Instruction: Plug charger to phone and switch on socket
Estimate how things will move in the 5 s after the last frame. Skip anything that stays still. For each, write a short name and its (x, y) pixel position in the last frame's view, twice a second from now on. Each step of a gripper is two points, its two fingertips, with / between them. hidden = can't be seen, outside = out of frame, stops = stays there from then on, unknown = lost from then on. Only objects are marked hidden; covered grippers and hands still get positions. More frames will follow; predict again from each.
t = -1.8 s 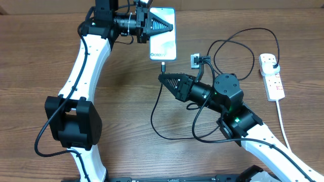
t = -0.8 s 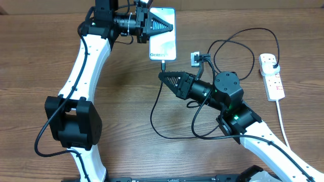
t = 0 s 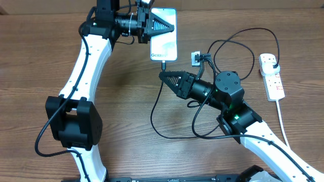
Galaxy smartphone: (164, 34) (165, 35) (167, 35) (168, 35) (169, 36) (170, 37) (164, 43) (151, 59) (148, 69) (147, 77) (147, 79)
black charger cable plug: (164, 66) (165, 66) (167, 66) (168, 65) (169, 66) (170, 67) (164, 73) (151, 86) (148, 93) (148, 98) (148, 99)
robot's left gripper: (173, 28)/(173, 28) (175, 29)/(175, 29) (177, 30)/(177, 29) (177, 30)/(177, 29) (179, 30)/(179, 30) (179, 31)/(179, 31) (172, 39)/(172, 39) (155, 59)/(155, 58) (153, 72)/(153, 72) (151, 77)/(151, 77) (150, 77)/(150, 77)
robot's right gripper: (162, 74)/(162, 74) (162, 74)/(162, 74) (165, 73)/(165, 73) (166, 73)/(166, 73) (165, 73)/(165, 73) (168, 71)/(170, 71) (165, 77)/(173, 79) (168, 88)/(179, 92) (174, 92)/(192, 97) (175, 94)/(193, 100) (175, 95)/(194, 102)

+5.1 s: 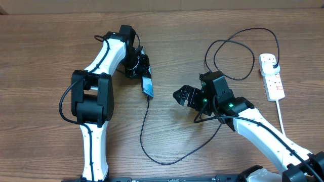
robot's left gripper: (149, 77)/(149, 77) (147, 78)/(149, 77) (144, 79)/(149, 77) (143, 79)/(150, 77) (142, 80)/(151, 76) (142, 80)/(150, 77) (135, 68)/(145, 65) (117, 34)/(138, 31) (92, 50)/(123, 47) (89, 50)/(120, 46) (89, 50)/(120, 46)
robot's right gripper: (175, 95)/(194, 102) (175, 95)/(194, 102) (175, 95)/(194, 102) (175, 95)/(194, 102) (175, 95)/(194, 102) (175, 95)/(194, 102) (175, 95)/(194, 102) (176, 96)/(194, 102) (184, 101)/(201, 104) (233, 84)/(239, 86) (293, 71)/(293, 71)

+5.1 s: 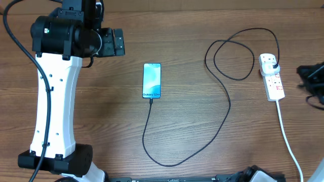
robot's right gripper: (301, 70)/(301, 70) (311, 74)/(311, 74) (297, 80)/(297, 80) (289, 78)/(289, 78) (280, 76)/(280, 76) (284, 74)/(284, 74) (280, 75)/(280, 75) (280, 74)/(280, 74) (278, 74)/(278, 74) stops

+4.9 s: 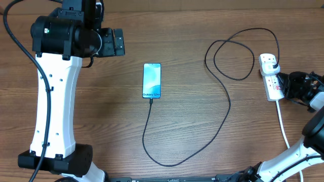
robot's right gripper: (277, 76)/(277, 76) (276, 76)/(276, 76) (276, 77)/(276, 77) (299, 73)/(299, 73) (308, 52)/(308, 52) (286, 47)/(286, 47) (241, 48)/(241, 48) (236, 52)/(236, 52) (264, 77)/(264, 77) (258, 80)/(265, 80) (241, 91)/(274, 92)

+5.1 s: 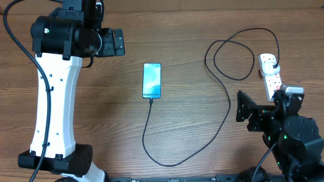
robot's right gripper: (240, 94)/(273, 95) (239, 98)/(272, 99) (253, 88)/(286, 91) (259, 89)/(290, 93) (254, 93)/(283, 96) (259, 95)/(288, 98) (259, 94)/(288, 96) (254, 95)/(282, 96) (250, 94)/(277, 97) (246, 95)/(272, 98) (240, 96)/(266, 98)

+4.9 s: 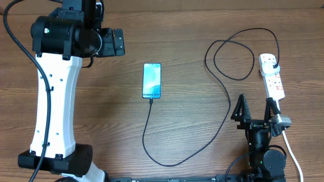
robot's left gripper: (89, 50)/(120, 46) (89, 50)/(120, 46) (89, 50)/(120, 46) (89, 50)/(120, 46) (89, 50)/(120, 46) (90, 56)/(121, 52) (82, 90)/(114, 86) (80, 111)/(111, 107) (82, 108)/(111, 103) (85, 103)/(112, 100) (85, 101)/(112, 99)
robot's right gripper: (242, 96)/(268, 98) (232, 100)/(258, 101) stops

